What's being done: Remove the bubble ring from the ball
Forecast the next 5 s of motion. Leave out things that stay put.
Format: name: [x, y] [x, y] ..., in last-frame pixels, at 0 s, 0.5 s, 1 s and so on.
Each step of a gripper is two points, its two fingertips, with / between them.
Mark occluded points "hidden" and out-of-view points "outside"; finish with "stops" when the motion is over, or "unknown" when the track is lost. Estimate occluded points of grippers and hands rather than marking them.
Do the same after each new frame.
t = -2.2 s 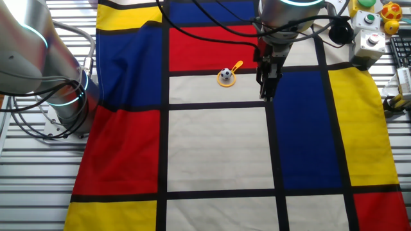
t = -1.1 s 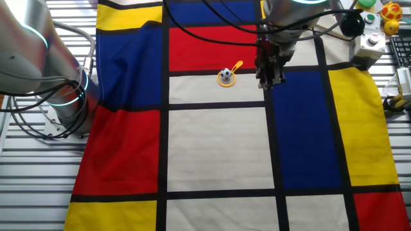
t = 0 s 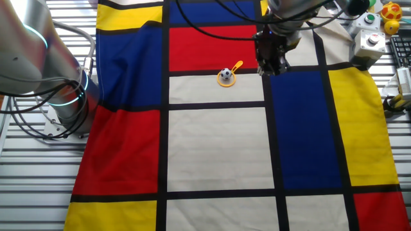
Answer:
gripper: [262, 76]/[262, 76] [262, 76]/[262, 76] [262, 76]/[262, 76] [262, 76]/[262, 76] [252, 64]/[252, 64] [233, 57]/[240, 61] [228, 58]/[238, 65] [231, 58]/[241, 65] stops

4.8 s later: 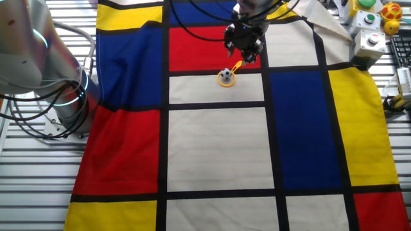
gripper: [232, 59]/[242, 66] [233, 60]/[242, 67] [232, 63]/[242, 70] [232, 66]/[241, 73] [232, 66]/[241, 73] [234, 69]/[238, 72] [234, 69]/[238, 71] [235, 69]/[238, 70] [236, 65]/[238, 67] [237, 68]/[239, 69] [238, 74]/[241, 76]

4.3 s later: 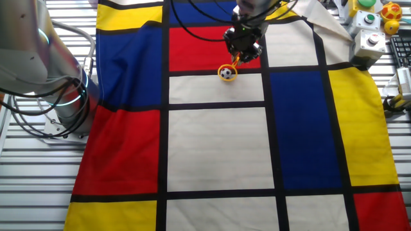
orange bubble ring: [231, 67] [232, 71] [233, 75] [234, 78] [234, 75] [233, 73] [231, 70] [230, 68] [229, 71] stops
gripper: [236, 65]/[239, 67] [237, 73]/[240, 75] [238, 75]/[240, 76] [239, 75]/[242, 77] [240, 73]/[243, 75] [237, 66]/[240, 68] [237, 63]/[239, 65] [235, 67]/[237, 69] [235, 68]/[237, 70] [233, 67]/[239, 71] [230, 67]/[240, 74]

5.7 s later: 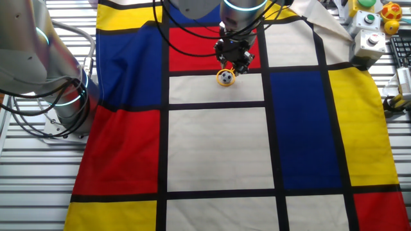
orange bubble ring: [229, 74] [229, 74] [229, 74] [229, 74] [229, 74] [229, 74] [229, 74] [229, 74] hidden [231, 64] [231, 64]
small soccer ball: [226, 77] [227, 74] [227, 74] [227, 74] [232, 73] [233, 78] [231, 83] stops
gripper: [226, 70]/[236, 76] [224, 72]/[234, 78] [223, 72]/[233, 78] [223, 73]/[233, 78] [229, 73]/[237, 78] [230, 78]/[239, 83] [227, 82]/[235, 87] [227, 83]/[236, 87] [227, 83]/[236, 87] [227, 82]/[238, 88] [231, 70]/[241, 77]

